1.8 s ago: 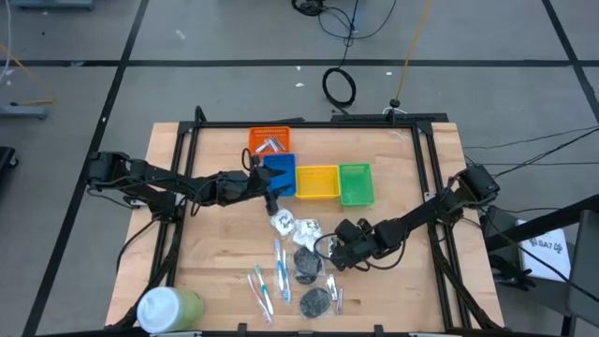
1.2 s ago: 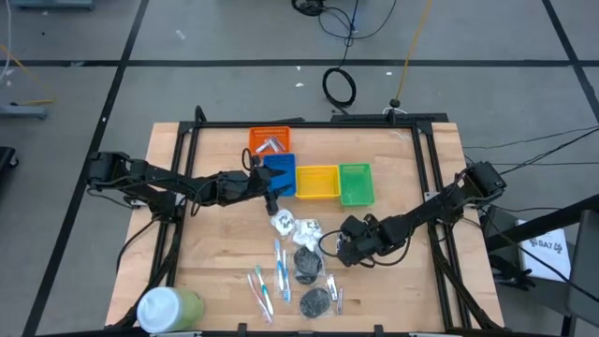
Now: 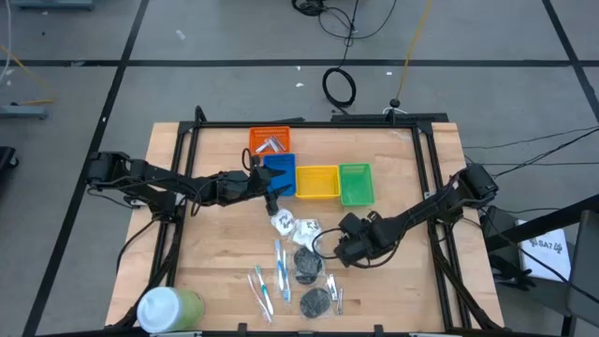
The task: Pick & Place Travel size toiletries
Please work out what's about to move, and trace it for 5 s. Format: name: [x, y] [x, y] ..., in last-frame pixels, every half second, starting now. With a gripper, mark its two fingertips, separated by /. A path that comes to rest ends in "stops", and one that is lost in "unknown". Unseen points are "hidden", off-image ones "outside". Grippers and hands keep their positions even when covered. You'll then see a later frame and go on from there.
silver nail clipper: hidden hidden hidden [342, 241] [343, 243] [346, 243] [348, 240] [340, 225] [320, 209] [312, 211] [312, 214]
robot's left gripper: [288, 172]/[293, 185] [288, 173]/[293, 185] [288, 173]/[293, 185] [288, 173]/[293, 185] [288, 173]/[293, 185] [288, 173]/[293, 185] [288, 173]/[293, 185] [290, 175]/[295, 188] [298, 194]/[296, 208] [310, 205]/[308, 221] [320, 206]/[318, 222]
robot's right gripper: [345, 238]/[352, 231] [346, 242]/[353, 235] [343, 243]/[350, 236] [349, 245]/[356, 238] [358, 255]/[365, 248] [364, 259]/[370, 252] [364, 253]/[365, 252] [349, 234]/[350, 233] [321, 214]/[321, 214] [313, 218]/[313, 217] [314, 220]/[314, 219]

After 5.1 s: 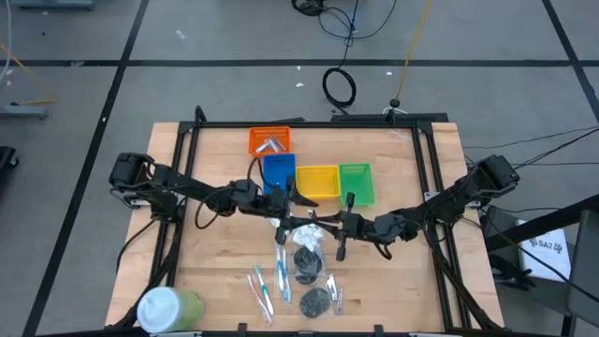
robot's left gripper: [320, 207]/[318, 221] [317, 206]/[317, 207] [286, 130]/[286, 131] [278, 133]/[279, 134] [273, 131]/[280, 136] [276, 135]/[285, 145] [282, 142]/[290, 153] [287, 149]/[294, 161] [290, 154]/[297, 166] [296, 155]/[303, 167] [304, 156]/[309, 169]
robot's right gripper: [314, 220]/[314, 219] [315, 222]/[317, 214] [327, 216]/[334, 201] [328, 216]/[335, 202] [329, 216]/[335, 202] [329, 216]/[335, 202] [329, 216]/[335, 202] [329, 216]/[335, 202] [326, 233]/[329, 218] [326, 256]/[330, 244] [339, 251]/[345, 243]

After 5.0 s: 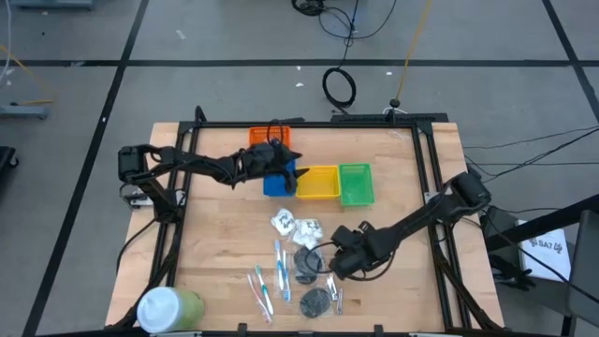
silver nail clipper: hidden hidden hidden hidden hidden [326, 199] [324, 202] [320, 201] [319, 200] [312, 183] [284, 153]
robot's left gripper: [304, 156]/[309, 169] [305, 156]/[311, 170] [306, 159]/[312, 172] [310, 169]/[313, 182] [322, 189]/[319, 207] [325, 199]/[321, 219] [322, 183]/[323, 204] [324, 190]/[323, 210] [326, 193]/[325, 207] [325, 190]/[325, 193] [290, 133]/[291, 135]
robot's right gripper: [339, 251]/[345, 243] [343, 253]/[350, 246] [346, 250]/[348, 247] [341, 237]/[341, 236] [340, 206]/[340, 205] [325, 203]/[326, 202] [326, 205]/[327, 205] [322, 205]/[322, 204] [321, 203]/[321, 202] [321, 206]/[324, 201] [337, 210]/[347, 195]

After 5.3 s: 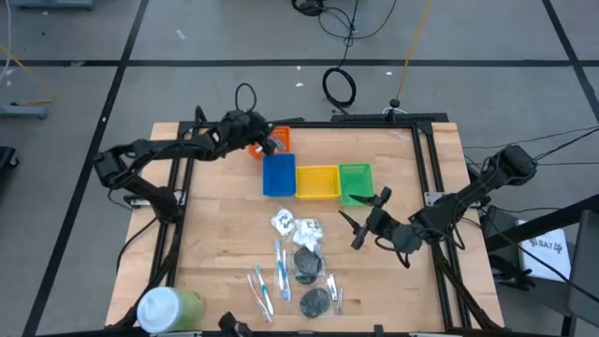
robot's right gripper: [339, 210]/[348, 195] [339, 209]/[348, 195] [339, 209]/[348, 196] [339, 209]/[348, 196] [339, 209]/[348, 196] [339, 209]/[348, 196] [339, 209]/[348, 196] [333, 246]/[334, 230] [343, 300]/[338, 285] [344, 304]/[338, 291] [347, 299]/[345, 293]

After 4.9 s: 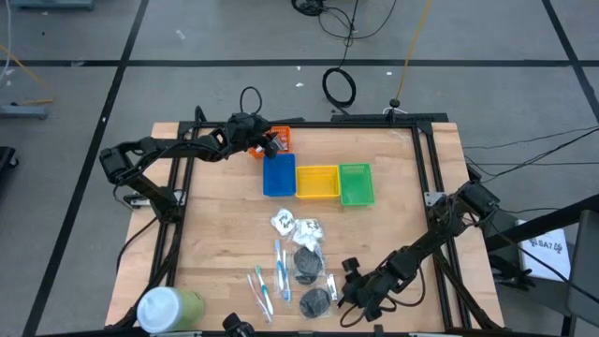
slim silver nail clipper: [340, 301] [340, 293] [336, 262] [333, 230] [331, 205] [332, 208] [332, 213] [332, 213] [332, 213] [334, 210] [296, 155]
robot's left gripper: [273, 128]/[278, 133] [273, 128]/[278, 133] [274, 126]/[279, 131] [283, 135]/[288, 138] [309, 179]/[310, 188] [321, 206]/[320, 216] [337, 205]/[335, 223] [337, 204]/[335, 222] [337, 206]/[336, 217] [336, 207]/[336, 209] [297, 152]/[298, 154]
robot's right gripper: [348, 302]/[344, 293] [348, 295]/[347, 293] [340, 264]/[340, 261] [326, 220]/[327, 217] [333, 210]/[333, 207] [334, 211]/[334, 209] [335, 216]/[335, 214] [335, 216]/[335, 214] [335, 216]/[335, 214] [335, 217]/[335, 211] [333, 221]/[336, 203]

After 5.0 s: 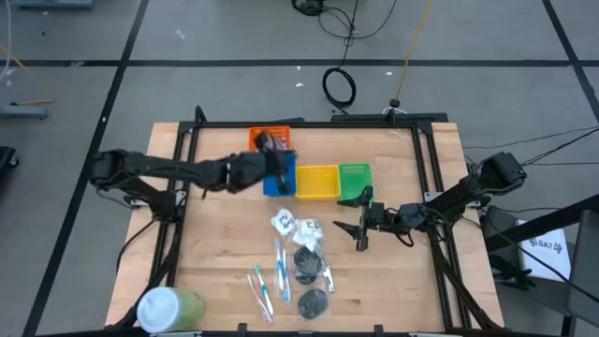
slim silver nail clipper: [296, 155] [271, 141] stops
robot's left gripper: [297, 152]/[298, 154] [269, 131]/[270, 132] [263, 127]/[269, 132] [278, 137]/[286, 149] [297, 175]/[299, 192] [298, 183]/[300, 200] stops
robot's right gripper: [333, 221]/[336, 203] [333, 220]/[336, 204] [333, 220]/[336, 204] [333, 223]/[335, 206] [324, 247]/[326, 229] [317, 286]/[317, 268] [326, 285]/[329, 269] [337, 281]/[342, 267] [347, 275]/[352, 260] [356, 276]/[358, 261] [354, 270]/[354, 265]

